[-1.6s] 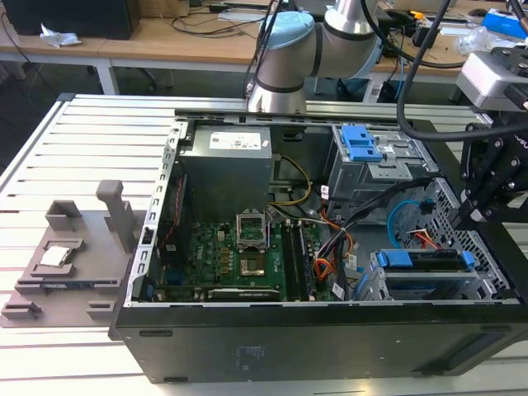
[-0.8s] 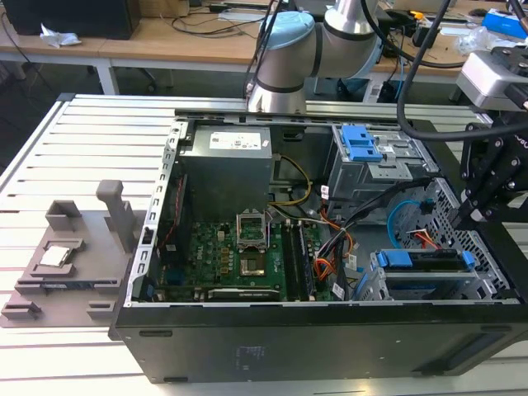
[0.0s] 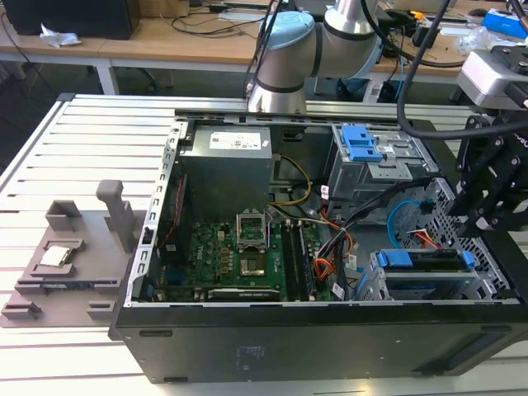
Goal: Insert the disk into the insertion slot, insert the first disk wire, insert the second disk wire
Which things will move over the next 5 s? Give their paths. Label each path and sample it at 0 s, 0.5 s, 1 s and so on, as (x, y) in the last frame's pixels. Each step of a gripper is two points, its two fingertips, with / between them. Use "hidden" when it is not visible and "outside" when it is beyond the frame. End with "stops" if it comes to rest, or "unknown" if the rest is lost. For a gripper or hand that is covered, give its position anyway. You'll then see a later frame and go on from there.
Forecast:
gripper: (453, 213)/(464, 232) (449, 208)/(459, 226) (444, 204)/(454, 223) (439, 196)/(449, 214) (435, 189)/(444, 206) (433, 187)/(442, 204) (428, 184)/(437, 201) (425, 186)/(435, 203) (422, 190)/(432, 207) (418, 194)/(429, 210) (415, 195)/(426, 212)

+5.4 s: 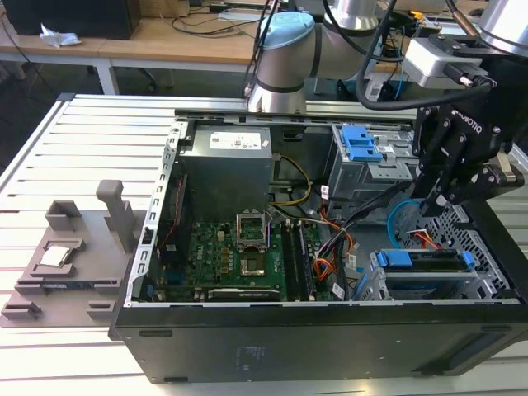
blue SATA cable: (403, 215) (403, 214) (403, 214) (403, 215) (403, 218) (403, 220) (403, 222) (403, 224) (403, 226) stops
gripper: (415, 195)/(426, 212) (419, 202)/(422, 206) (419, 202)/(422, 206) (419, 202)/(422, 206) (423, 209)/(426, 214) (426, 216)/(429, 221) (429, 223)/(432, 227) (428, 226)/(431, 231) (427, 228)/(430, 233) (426, 230)/(429, 234) (424, 233)/(427, 237)

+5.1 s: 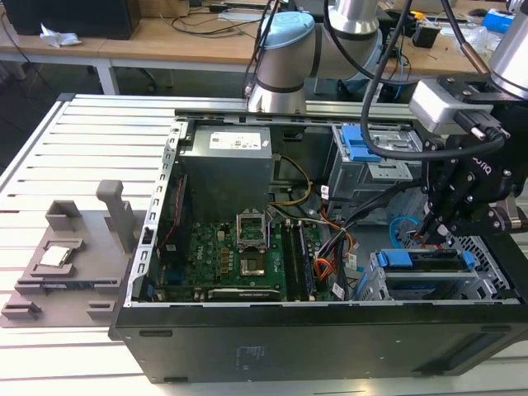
gripper: (424, 234)/(427, 238) (425, 240)/(428, 245) (424, 243)/(427, 248) (424, 244)/(427, 248) (425, 245)/(428, 249) (425, 248)/(427, 253) stops

